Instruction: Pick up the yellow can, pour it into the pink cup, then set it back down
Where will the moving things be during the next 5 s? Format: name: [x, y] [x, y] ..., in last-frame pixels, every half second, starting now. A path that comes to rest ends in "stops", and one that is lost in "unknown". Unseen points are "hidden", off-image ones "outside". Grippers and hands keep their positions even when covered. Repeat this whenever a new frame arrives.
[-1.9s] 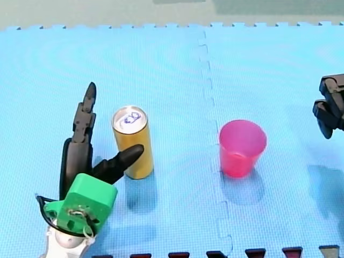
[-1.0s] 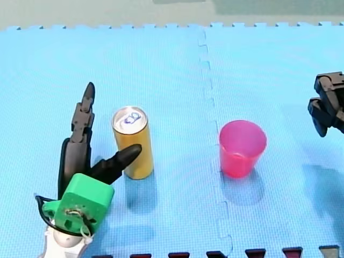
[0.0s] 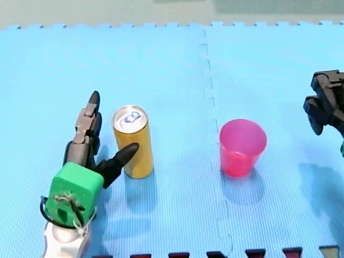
yellow can: [134, 142] [134, 142] [134, 142] [134, 142] [134, 142] [134, 142] [134, 142] [137, 142] [143, 136] [142, 135] [140, 114]
robot's left hand: [116, 124] [121, 131] [125, 132] [132, 136] [134, 131] [135, 129] [139, 131] [147, 135] [160, 136] [156, 132] [152, 119]
robot's right hand: [311, 114] [314, 114] [316, 114] [317, 113] [320, 112] stops

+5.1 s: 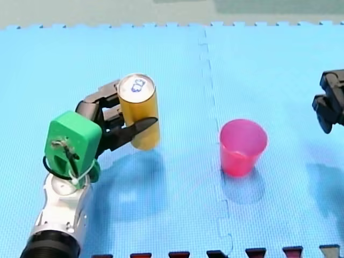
yellow can: [140, 111] [157, 92] [174, 77] [180, 64] [189, 51] [205, 56] [211, 70] [205, 75] [204, 75] stops
robot's left hand: [153, 112] [172, 90] [184, 81] [192, 65] [194, 58] [208, 58] [215, 73] [208, 80] [205, 79] stops
robot's right hand: [320, 113] [316, 113] [314, 114] [312, 115] [310, 116] [308, 117] stops

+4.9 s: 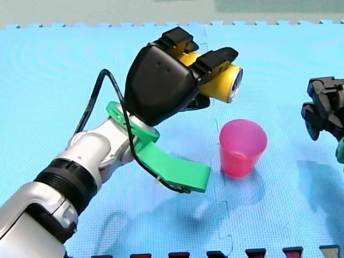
yellow can: [202, 74] [197, 75] [193, 74] [190, 74] [194, 72] [159, 75] [131, 89] [131, 110] [130, 128] [129, 127] [132, 129]
robot's left hand: [204, 78] [203, 81] [198, 83] [197, 82] [199, 75] [169, 75] [134, 86] [131, 110] [140, 123] [138, 119] [141, 121]
robot's right hand: [307, 118] [307, 119] [307, 118] [307, 117] [309, 118] [312, 119] [313, 119] stops

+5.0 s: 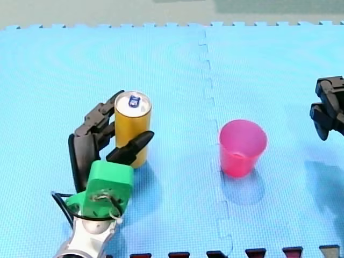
yellow can: [132, 129] [137, 136] [142, 141] [139, 145] [141, 147] [146, 148] [142, 147] [138, 146] stops
robot's left hand: [142, 122] [147, 131] [154, 134] [149, 135] [151, 140] [154, 142] [152, 141] [130, 134] [127, 135] [125, 139] [113, 145]
robot's right hand: [316, 118] [317, 118] [321, 117] [325, 118] [324, 118] [324, 118] [326, 117] stops

